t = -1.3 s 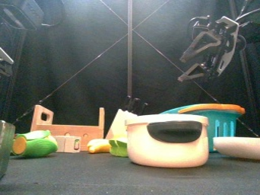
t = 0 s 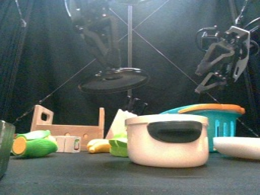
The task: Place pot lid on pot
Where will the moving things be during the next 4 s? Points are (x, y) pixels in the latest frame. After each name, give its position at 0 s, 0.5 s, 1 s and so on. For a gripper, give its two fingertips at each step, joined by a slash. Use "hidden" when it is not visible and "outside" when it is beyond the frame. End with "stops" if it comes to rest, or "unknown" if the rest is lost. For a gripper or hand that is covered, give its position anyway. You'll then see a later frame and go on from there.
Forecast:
black glass pot lid: (114, 80) (148, 93) (162, 102) (166, 106) (164, 108) (167, 106) (163, 110) (162, 112) (163, 113)
left gripper: (115, 70)/(108, 71) (150, 82)/(142, 83) (165, 91)/(156, 93) (168, 96)/(159, 97) (168, 98)/(158, 99) (170, 97)/(160, 98) (168, 102)/(158, 103) (168, 104)/(157, 105) (169, 105)/(158, 105)
right gripper: (196, 73)/(195, 91) (202, 76)/(201, 94) (204, 79)/(203, 95) (205, 80)/(204, 96) (205, 80)/(204, 97) stops

